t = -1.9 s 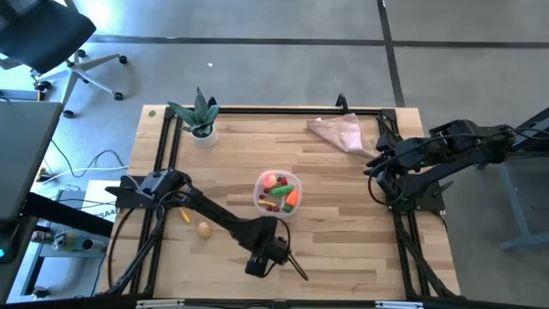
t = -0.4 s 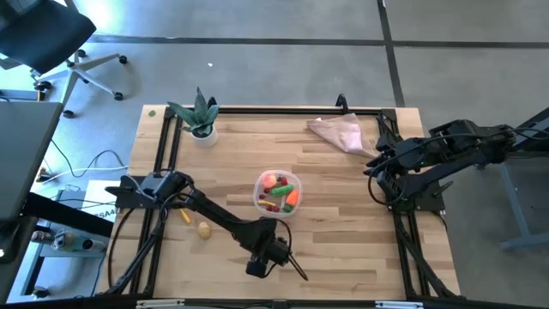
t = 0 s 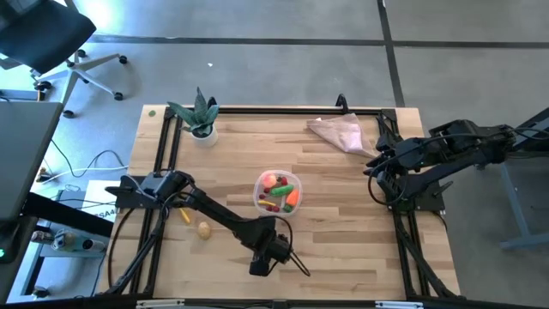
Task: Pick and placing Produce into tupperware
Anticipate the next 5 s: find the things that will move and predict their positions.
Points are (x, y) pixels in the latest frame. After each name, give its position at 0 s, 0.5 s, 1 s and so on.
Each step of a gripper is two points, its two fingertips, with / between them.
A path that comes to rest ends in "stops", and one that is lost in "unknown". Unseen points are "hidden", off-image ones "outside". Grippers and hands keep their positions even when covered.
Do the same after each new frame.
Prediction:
robot's left gripper: (268, 244)/(267, 253) (269, 243)/(268, 252) (269, 242)/(269, 252) (269, 242)/(268, 252) (268, 242)/(268, 252) (268, 242)/(268, 252) (267, 245)/(267, 251) (278, 224)/(277, 230) (284, 183)/(284, 190) (281, 200)/(281, 206) (279, 202)/(279, 208)

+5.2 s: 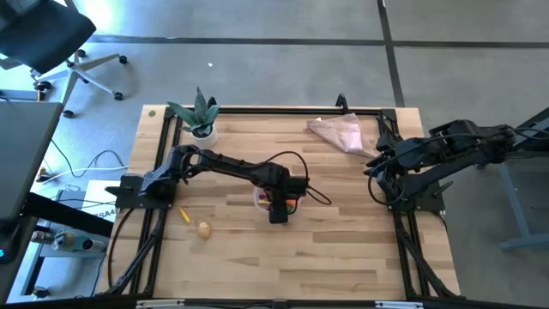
robot's left gripper: (280, 201)/(280, 207) (279, 199)/(280, 208) (275, 196)/(276, 205) (254, 190)/(258, 199) (234, 192)/(241, 199) (200, 200)/(210, 201) (186, 209)/(195, 207) (181, 210)/(189, 205) (180, 214)/(189, 210) (178, 219)/(187, 216) (181, 220)/(190, 216)

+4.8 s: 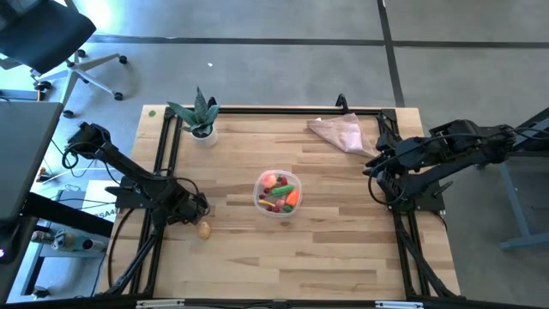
robot's left gripper: (181, 220)/(189, 217) (181, 219)/(189, 215) (180, 219)/(189, 215) (184, 217)/(187, 215) (185, 216)/(187, 215) (189, 214)/(191, 214) (205, 196)/(206, 196) (227, 169)/(228, 170) (270, 171)/(271, 172) (276, 186)/(276, 188) (275, 198)/(275, 199)

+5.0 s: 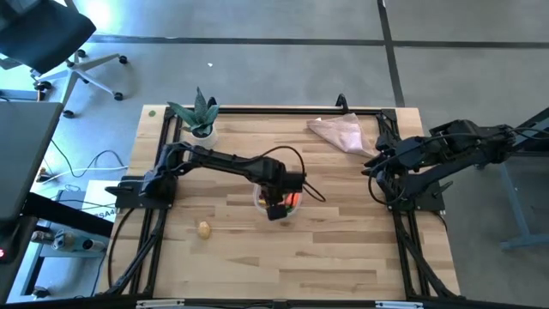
robot's left gripper: (275, 198)/(275, 199) (275, 199)/(275, 201) (275, 198)/(276, 199) (276, 198)/(277, 200) (271, 197)/(273, 203) (271, 197)/(272, 203) (252, 181)/(254, 188) (209, 200)/(214, 204) (184, 216)/(192, 217) (187, 229)/(194, 228) (195, 227)/(202, 227)

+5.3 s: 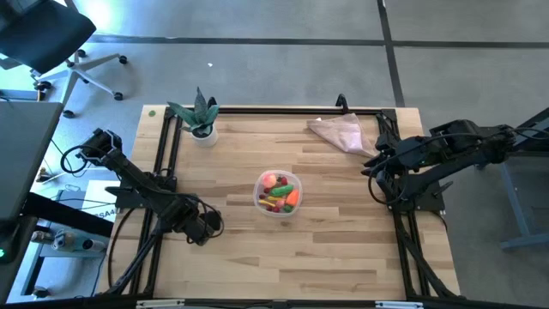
robot's left gripper: (193, 227)/(203, 227) (191, 226)/(206, 226) (195, 230)/(210, 230) (197, 232)/(211, 232) (197, 231)/(212, 231) (198, 230)/(213, 230) (197, 232)/(212, 232) (197, 232)/(212, 232) (200, 233)/(210, 233) (201, 231)/(213, 231) (213, 222)/(224, 222)

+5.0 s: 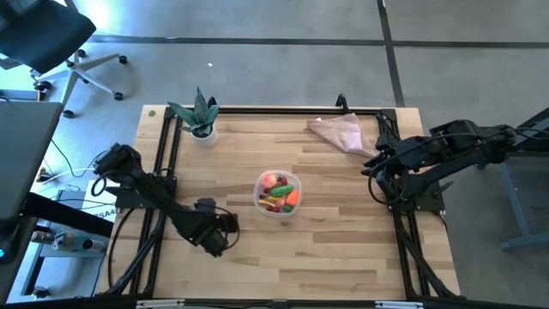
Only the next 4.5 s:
robot's left gripper: (213, 222)/(224, 222) (251, 186)/(262, 190) (270, 184)/(277, 193) (266, 197)/(271, 206) (266, 196)/(271, 205) (265, 195)/(272, 207) (269, 188)/(276, 199) (262, 154)/(265, 162) (240, 160)/(241, 160) (212, 168)/(212, 168)

